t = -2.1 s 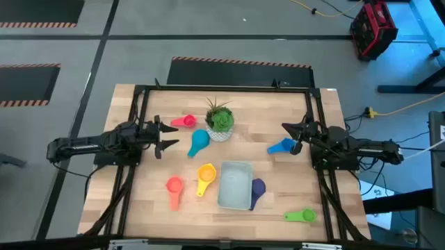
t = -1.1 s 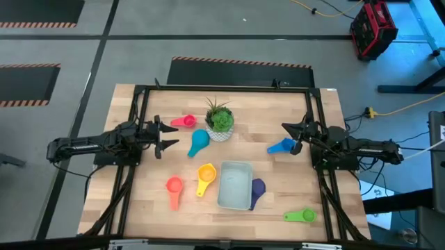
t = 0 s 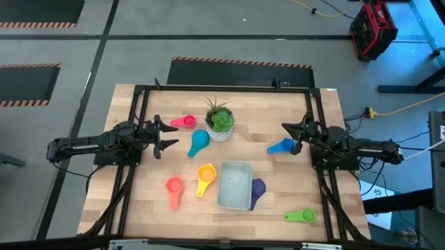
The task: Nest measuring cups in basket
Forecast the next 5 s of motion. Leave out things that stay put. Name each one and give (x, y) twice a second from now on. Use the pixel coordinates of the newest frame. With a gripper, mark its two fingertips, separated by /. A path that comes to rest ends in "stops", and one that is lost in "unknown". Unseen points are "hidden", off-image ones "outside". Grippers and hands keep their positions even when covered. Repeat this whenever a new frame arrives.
robot's left gripper: (179, 131)/(179, 141) (179, 129)/(179, 141) (176, 121)/(179, 132) (179, 120)/(181, 131) (182, 131)/(188, 140) (184, 138)/(193, 147) (183, 145)/(192, 154) (187, 147)/(196, 156) (187, 150)/(196, 159) stops

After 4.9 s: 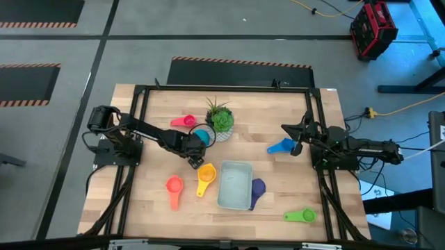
teal measuring cup: (199, 142) (199, 142) (200, 141) (200, 142) (203, 145) (207, 151) (216, 151) (220, 149) stops
robot's left gripper: (189, 151)/(195, 158) (190, 152)/(194, 157) (190, 152)/(194, 156) (190, 153)/(194, 156) (191, 156)/(195, 159) (195, 164)/(198, 167) (203, 164)/(205, 167) (208, 163)/(209, 166) stops
robot's right gripper: (281, 125)/(281, 125) (281, 125)/(281, 125) (281, 125)/(281, 125) (281, 125)/(281, 125) (281, 125)/(281, 125) (281, 126)/(282, 125) (283, 129)/(285, 120) (280, 134)/(281, 124) (260, 140)/(260, 129) (238, 151)/(237, 140) (228, 150)/(228, 140)

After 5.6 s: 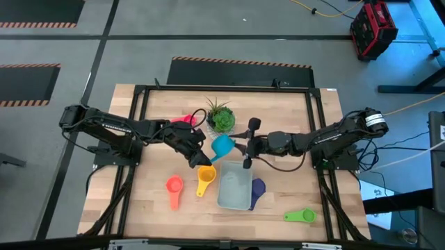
teal measuring cup: (222, 147) (222, 146) (222, 149) (225, 143) (226, 140) stops
robot's left gripper: (210, 162)/(211, 165) (210, 162)/(211, 165) (210, 162)/(211, 165) (212, 157)/(213, 161) (213, 148)/(215, 154) (214, 149)/(216, 154) (216, 145)/(218, 150) stops
robot's right gripper: (228, 141)/(229, 136) (228, 141)/(229, 137) (229, 141)/(229, 139) (233, 135)/(234, 133) stops

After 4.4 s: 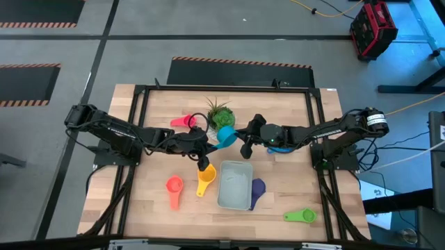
teal measuring cup: (226, 138) (226, 138) (227, 138) (227, 138) (227, 140) (216, 133) (200, 138) (200, 147) (197, 147) (194, 144) (192, 145)
robot's left gripper: (217, 147)/(217, 147) (217, 147)/(217, 147) (217, 147)/(217, 147) (217, 147)/(217, 147) (218, 149)/(218, 149) (202, 140)/(202, 140) (189, 146)/(189, 146) (191, 155)/(191, 155) (187, 156)/(187, 156) stops
robot's right gripper: (234, 134)/(234, 132) (234, 134)/(234, 132) (233, 137)/(235, 131) (237, 136)/(239, 130) (257, 131)/(259, 125) (263, 130)/(264, 123) stops

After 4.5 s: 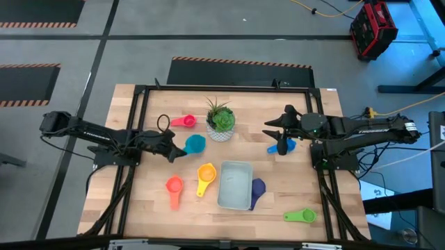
robot's left gripper: (187, 153)/(187, 154) (186, 154)/(188, 155) (183, 158)/(185, 160) (181, 162)/(183, 164) (178, 165)/(181, 166) (176, 169)/(178, 170) (181, 172)/(182, 172) (200, 146)/(199, 151) (216, 143)/(216, 150) (211, 152)/(211, 158) (207, 158)/(208, 164)
robot's right gripper: (263, 131)/(265, 124) (263, 131)/(265, 124) (263, 131)/(265, 124) (263, 131)/(265, 124) (263, 131)/(265, 124) (263, 131)/(265, 124) (263, 131)/(265, 124) (263, 131)/(265, 124) (262, 137)/(263, 130) (263, 140)/(263, 133) (263, 140)/(263, 134)

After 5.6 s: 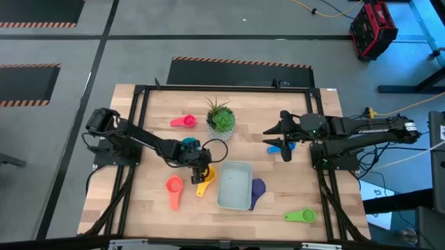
yellow measuring cup: (205, 177) (204, 176) (202, 176) (204, 178) (209, 180) (207, 178) (197, 167) (186, 150) stops
robot's left gripper: (206, 161)/(206, 167) (205, 162)/(206, 168) (206, 164)/(206, 165) (209, 168)/(209, 168) (214, 168)/(214, 168) (211, 165)/(211, 165) (202, 153)/(202, 154) (189, 137)/(189, 137) (187, 133)/(187, 133) (189, 135)/(189, 135) (189, 135)/(189, 136)
robot's right gripper: (263, 141)/(263, 134) (263, 141)/(263, 134) (263, 141)/(263, 134) (263, 141)/(263, 134) (263, 141)/(263, 134) (263, 145)/(263, 136) (264, 148)/(263, 134) (264, 148)/(263, 134) (264, 149)/(263, 135) (265, 166)/(261, 151) (262, 175)/(258, 161)

